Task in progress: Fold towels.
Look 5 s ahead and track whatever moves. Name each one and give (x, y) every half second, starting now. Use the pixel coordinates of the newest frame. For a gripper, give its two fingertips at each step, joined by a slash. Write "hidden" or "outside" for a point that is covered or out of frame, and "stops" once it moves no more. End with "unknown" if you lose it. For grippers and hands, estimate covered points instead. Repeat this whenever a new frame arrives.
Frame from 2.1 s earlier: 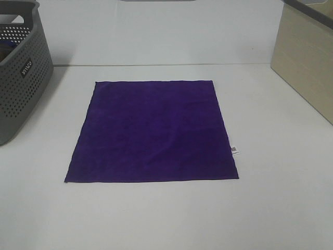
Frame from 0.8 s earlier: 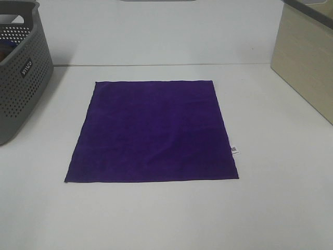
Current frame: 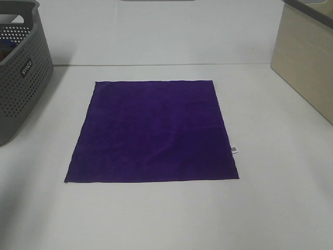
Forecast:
purple towel: (153, 132) (153, 132) (153, 132) (153, 132) (153, 132) (153, 132) (153, 132) (155, 133) (159, 133) (161, 133) (161, 125)
left gripper: outside (71, 159)/(22, 162) (74, 154)/(26, 158) (78, 149)/(30, 154) (82, 146)/(35, 152) (87, 150)/(42, 156) (92, 154)/(50, 161) (100, 157)/(66, 163) (109, 160)/(92, 164) (114, 162)/(111, 164) (109, 144)/(106, 146)
right gripper: outside (313, 108)/(332, 119) (284, 122)/(310, 133) (254, 138)/(285, 148) (231, 149)/(266, 160) (229, 148)/(262, 160) (227, 148)/(259, 161) (224, 149)/(249, 161) (219, 153)/(232, 159) (216, 155)/(219, 158) (218, 135)/(220, 138)

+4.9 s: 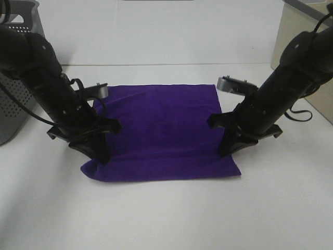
purple towel: (161, 134) (160, 102) (156, 95) (153, 94) (153, 95) (153, 95) (153, 95) (157, 95) (159, 94) (158, 88) (168, 90)
left gripper: (108, 161)/(105, 162) (112, 99)/(109, 101) (114, 85)/(111, 86) (117, 82)/(113, 83) (116, 82)/(95, 80) (100, 88)/(69, 92) (99, 93)/(71, 103) (120, 97)/(94, 103) (120, 98)/(109, 99) (127, 68)/(125, 69) (160, 74)/(157, 75)
right gripper: (220, 153)/(222, 156) (213, 87)/(216, 89) (204, 76)/(207, 77) (198, 77)/(206, 79) (200, 79)/(222, 77) (209, 78)/(240, 74) (213, 78)/(244, 75) (213, 79)/(245, 75) (212, 78)/(245, 75) (218, 49)/(253, 47) (223, 27)/(260, 25)

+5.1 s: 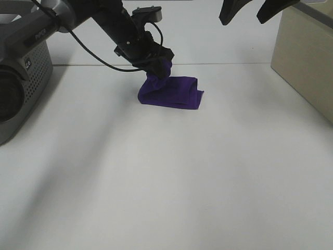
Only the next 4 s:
purple towel: (170, 90) (178, 90) stops
left gripper: (164, 76)/(162, 78) (196, 75)/(170, 71) (149, 51)/(122, 40) (71, 7)/(36, 4) outside outside outside outside outside
right gripper: (224, 24)/(261, 23) (224, 24)/(261, 23) (226, 26)/(263, 23) (253, 16)/(292, 17) outside outside outside outside outside

